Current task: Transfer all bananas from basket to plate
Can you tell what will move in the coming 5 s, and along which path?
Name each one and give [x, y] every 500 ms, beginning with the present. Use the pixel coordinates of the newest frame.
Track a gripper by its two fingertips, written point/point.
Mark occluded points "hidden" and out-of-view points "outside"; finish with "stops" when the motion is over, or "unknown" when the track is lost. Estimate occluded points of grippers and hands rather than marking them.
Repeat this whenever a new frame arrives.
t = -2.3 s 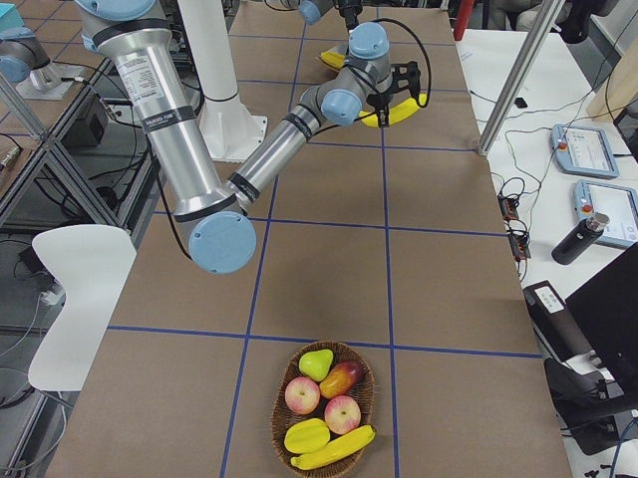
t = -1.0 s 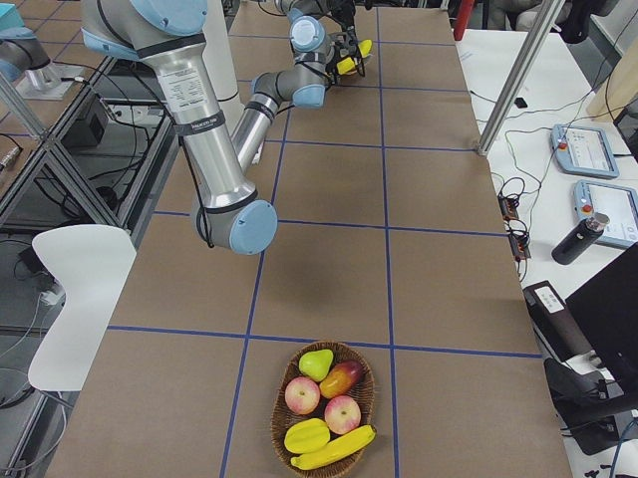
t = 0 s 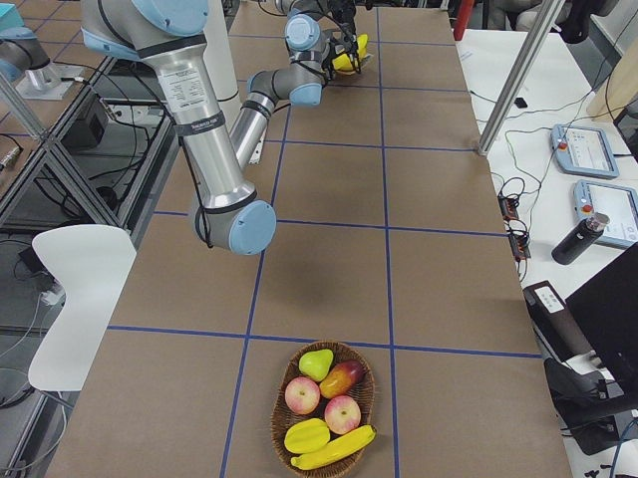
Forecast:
curved yellow banana: [348, 58] [348, 58] [343, 60] [338, 63] [333, 66] [337, 64] [341, 61] [345, 60] [348, 63] stops
robot's left gripper: [354, 61]/[354, 54] [354, 61]/[354, 54] [355, 63]/[354, 57] [349, 72]/[348, 69] [346, 72]/[347, 71] [350, 75]/[351, 76] [354, 65]/[354, 67] [356, 67]/[355, 69] [358, 63]/[357, 67] [368, 37]/[367, 39] [373, 31]/[372, 33]
robot's right gripper: [330, 59]/[333, 71] [328, 53]/[332, 67] [335, 55]/[340, 83] [375, 105]/[376, 132] [397, 167]/[400, 194] [407, 223]/[416, 252] [405, 246]/[416, 277] [402, 254]/[415, 285] [403, 256]/[416, 287] [402, 269]/[416, 301] [391, 325]/[410, 359]

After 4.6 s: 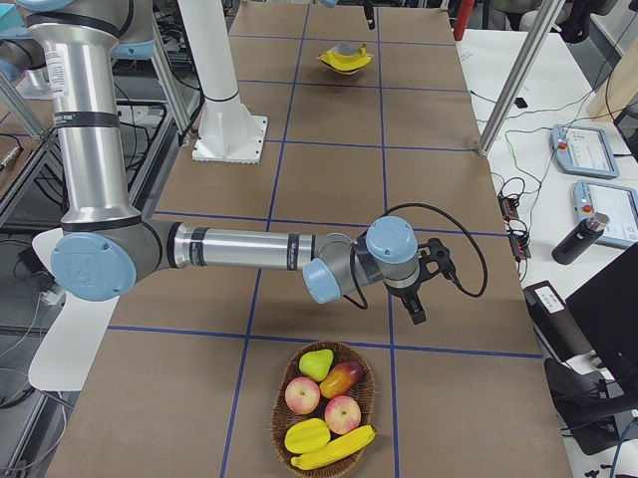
long yellow banana: [335, 450] [335, 450] [335, 450] [335, 450] [335, 450] [335, 450] [333, 451] [332, 452] [337, 455] [347, 459] [356, 463]
robot's right gripper: [401, 281]/[416, 313] [387, 341]/[406, 376] [382, 383]/[397, 423] [381, 411]/[386, 455] [379, 408]/[380, 451] [376, 406]/[376, 446] [359, 424]/[360, 464] [367, 431]/[368, 452] [369, 431]/[371, 446] [369, 434]/[372, 449] [387, 442]/[392, 457]

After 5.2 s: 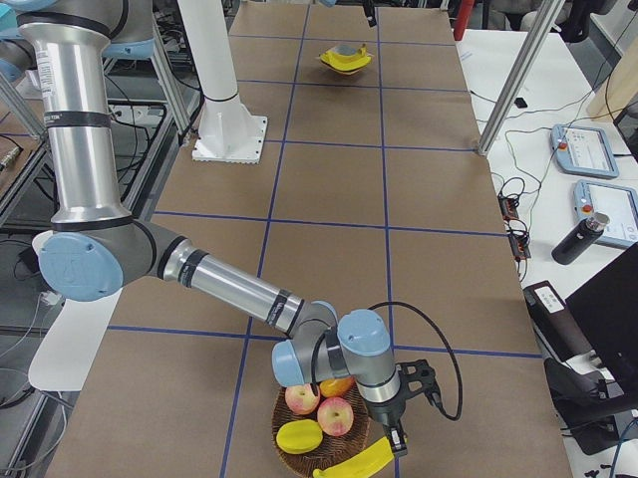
long yellow banana: [360, 464] [396, 394] [432, 325] [434, 255] [409, 187] [383, 118] [368, 96] [355, 84] [344, 72] [341, 67] [338, 63]
robot's left gripper: [371, 31]/[369, 33] [372, 31]/[369, 32] [371, 34]/[368, 34] [370, 48]/[364, 46] [368, 56]/[364, 50] [366, 58]/[362, 50] [360, 62]/[356, 51] [354, 70]/[350, 58] [355, 70]/[352, 59] [355, 70]/[352, 59] [350, 72]/[346, 62]
robot's right gripper: [401, 436]/[406, 452] [459, 397]/[461, 414] [490, 326]/[487, 341] [493, 239]/[487, 251] [463, 157]/[457, 168] [426, 111]/[421, 122] [398, 81]/[394, 92] [385, 73]/[381, 84] [375, 70]/[371, 80] [369, 61]/[365, 71] [368, 59]/[364, 69]

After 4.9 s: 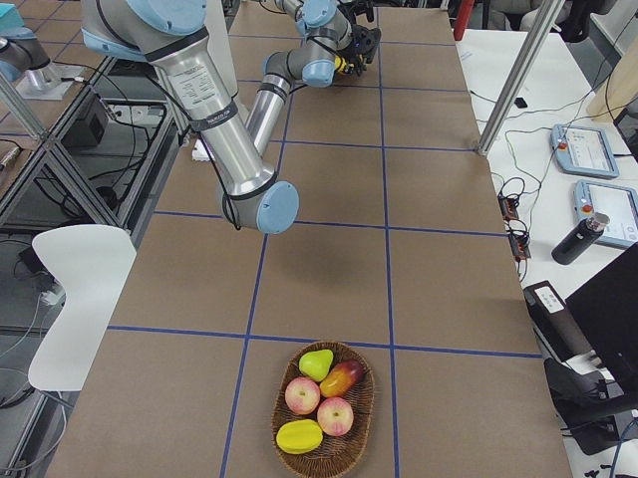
long yellow banana: [338, 63] [338, 62] [337, 61] [337, 60] [337, 56] [338, 52] [341, 48] stops
robot's left gripper: [351, 72]/[348, 61] [344, 75]/[341, 66] [343, 75]/[341, 70] [342, 76]/[340, 72] [340, 71]/[338, 68] [341, 63]/[337, 62] [343, 56]/[337, 57] [349, 56]/[342, 57] [352, 57]/[345, 58] [356, 56]/[344, 59] [369, 38]/[352, 43]
robot's right gripper: [368, 59]/[364, 69] [368, 58]/[364, 69] [368, 58]/[365, 68] [375, 48]/[368, 75] [387, 77]/[381, 104] [396, 133]/[394, 159] [402, 204]/[407, 231] [399, 273]/[412, 304] [396, 291]/[411, 324] [395, 294]/[410, 327] [395, 300]/[410, 334]

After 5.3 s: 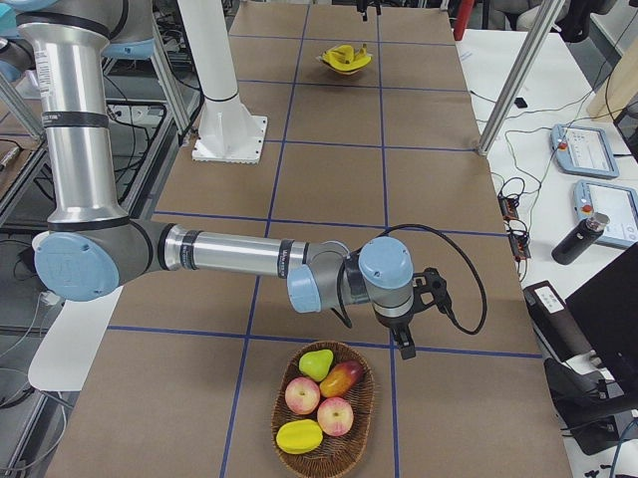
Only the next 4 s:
robot's left gripper: [375, 22]/[362, 28] [370, 15]/[361, 22] outside/[356, 6] outside/[349, 3] outside outside outside outside/[338, 1] outside/[336, 1]
robot's right gripper: [392, 313]/[406, 349] [378, 327]/[390, 364] [370, 332]/[381, 369] [370, 329]/[380, 367] [367, 328]/[372, 366] [370, 319]/[374, 355] [371, 313]/[375, 349] [371, 312]/[374, 348] [374, 306]/[376, 342]

